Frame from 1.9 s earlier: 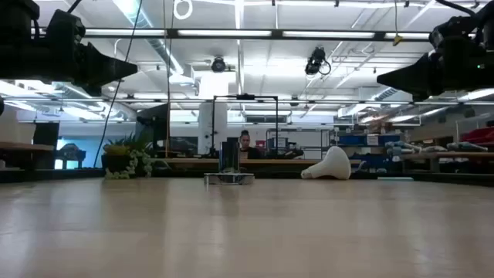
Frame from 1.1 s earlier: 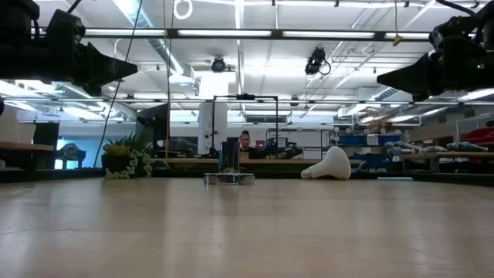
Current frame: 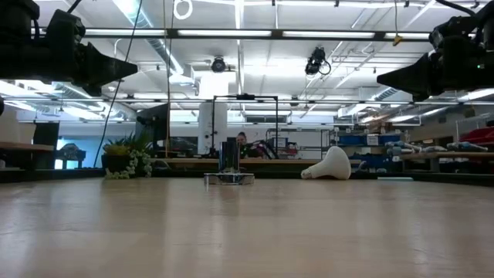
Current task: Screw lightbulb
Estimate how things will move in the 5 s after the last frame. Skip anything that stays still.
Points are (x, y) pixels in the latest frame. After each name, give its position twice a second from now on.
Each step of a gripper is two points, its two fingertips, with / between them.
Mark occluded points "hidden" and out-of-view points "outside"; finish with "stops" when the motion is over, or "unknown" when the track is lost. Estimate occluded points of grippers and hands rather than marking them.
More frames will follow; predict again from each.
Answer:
white light bulb: (329, 164) (329, 164) (329, 164) (329, 164) (329, 164) (329, 164) (329, 164) (329, 164) (329, 164) (332, 164) (340, 164)
robot's right gripper: (377, 80)/(377, 81) (377, 80)/(377, 81) (377, 80)/(377, 81) (378, 59)/(378, 59) (371, 61)/(371, 63) (342, 76)/(345, 79) (312, 93)/(315, 94) (302, 131)/(304, 130) (316, 161)/(313, 156) (324, 177)/(319, 170) (329, 174)/(325, 170)

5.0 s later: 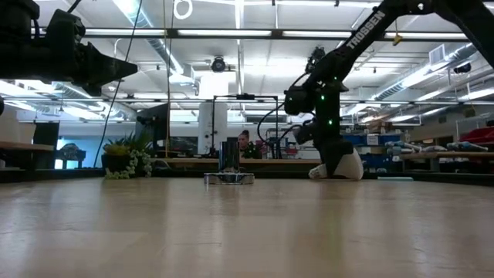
white light bulb: (340, 164) (326, 141) (311, 126) (292, 118) (272, 109) (271, 108) (270, 107) (272, 107) (274, 108) (279, 99) (283, 68)
robot's left gripper: (137, 70)/(137, 69) (135, 51)/(135, 51) (128, 24)/(128, 23) (147, 69)/(144, 63) (197, 66)/(192, 52) (227, 92)/(226, 77) (229, 91)/(231, 77) (232, 86)/(230, 68) (246, 95)/(245, 80) (247, 92)/(247, 83) (260, 51)/(261, 41)
robot's right gripper: (329, 174)/(325, 170) (312, 146)/(310, 145) (297, 129)/(293, 129) (270, 115)/(268, 117) (251, 103)/(252, 106) (253, 105)/(254, 108) (251, 102)/(251, 106) (247, 95)/(247, 100) (250, 98)/(250, 102) (251, 98)/(250, 103) (264, 39)/(265, 46)

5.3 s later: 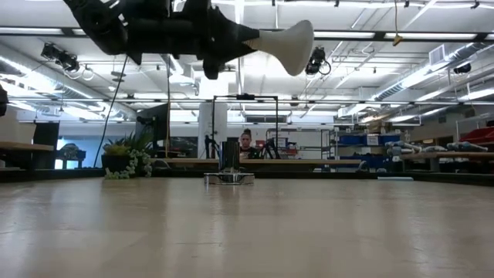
white light bulb: (282, 46) (269, 23) hidden hidden hidden hidden hidden hidden hidden (308, 5) (303, 21)
robot's left gripper: (258, 44)/(258, 35) (250, 27)/(250, 17) outside outside outside outside (254, 13)/outside (246, 51)/(246, 42) (221, 102)/(221, 102) (216, 135)/(216, 135) (232, 154)/(232, 154)
robot's right gripper: outside outside outside/(304, 3) outside outside outside outside outside outside/(280, 2) (285, 4)/(284, 17) (290, 24)/(287, 38)

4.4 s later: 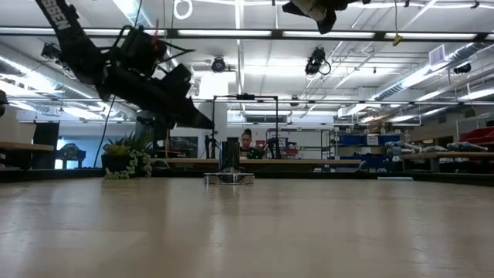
white light bulb: (309, 2) (304, 18) (299, 34) (289, 45) (279, 54) (277, 63) (269, 87) (265, 105) (264, 112) (264, 113) (263, 117)
chrome bulb socket: (229, 164) (237, 164) (244, 164) (244, 164) (249, 164) (274, 164) (281, 164) stops
robot's left gripper: (214, 127)/(214, 127) (228, 151)/(228, 151) (241, 161)/(241, 161) (228, 154)/(228, 154) (237, 153)/(237, 153) (269, 173)/(269, 173) (273, 173)/(273, 173) stops
robot's right gripper: outside/(284, 9) (291, 21)/(287, 34) (291, 44)/(290, 56) (267, 64)/(270, 73) (266, 64)/(269, 72) (267, 72)/(271, 80) (255, 104)/(261, 109) (254, 115)/(260, 120) (253, 126)/(259, 130) (253, 127)/(261, 132) (260, 132)/(268, 136)

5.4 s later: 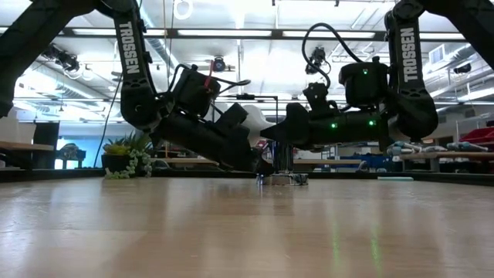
white light bulb: (258, 126) (256, 114) (259, 44) (265, 9) (270, 2) (274, 2) (276, 2) (274, 2) (269, 8) stops
robot's left gripper: (273, 172)/(273, 172) (273, 172)/(273, 172) (281, 127)/(281, 127) (266, 26)/(266, 25) (277, 13)/outside (284, 9)/outside (286, 14)/outside (282, 16)/(278, 2) (276, 24)/(273, 15) stops
robot's right gripper: (261, 133)/(269, 136) (263, 123)/(269, 126) (269, 53)/(274, 59) (281, 7)/(284, 16) (280, 9)/(283, 17) (277, 21)/(278, 24) (274, 51)/(276, 53) (274, 55)/(277, 59) (287, 62)/(292, 66) (313, 13)/(316, 26) outside/(311, 4)

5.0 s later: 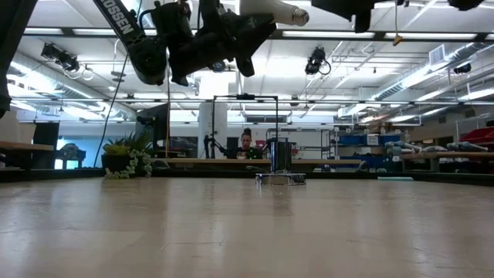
white light bulb: (269, 8) (277, 10) (286, 12) (291, 19) (286, 96) (238, 120) hidden hidden hidden hidden hidden
robot's left gripper: (275, 25)/(272, 17) (277, 31)/(274, 23) (276, 32)/(273, 25) (275, 33)/(274, 29) (280, 53)/(279, 50) (281, 58)/(280, 55) (280, 60)/(279, 58) (274, 44)/(274, 44) (274, 15)/(273, 15) outside outside
robot's right gripper: outside/(311, 4) (289, 14)/(291, 17) (291, 29)/(291, 30) (286, 47)/(286, 47) (283, 36)/(284, 37) (279, 61)/(279, 62) (280, 64)/(281, 64) (281, 65)/(282, 66) (280, 59)/(281, 61) stops

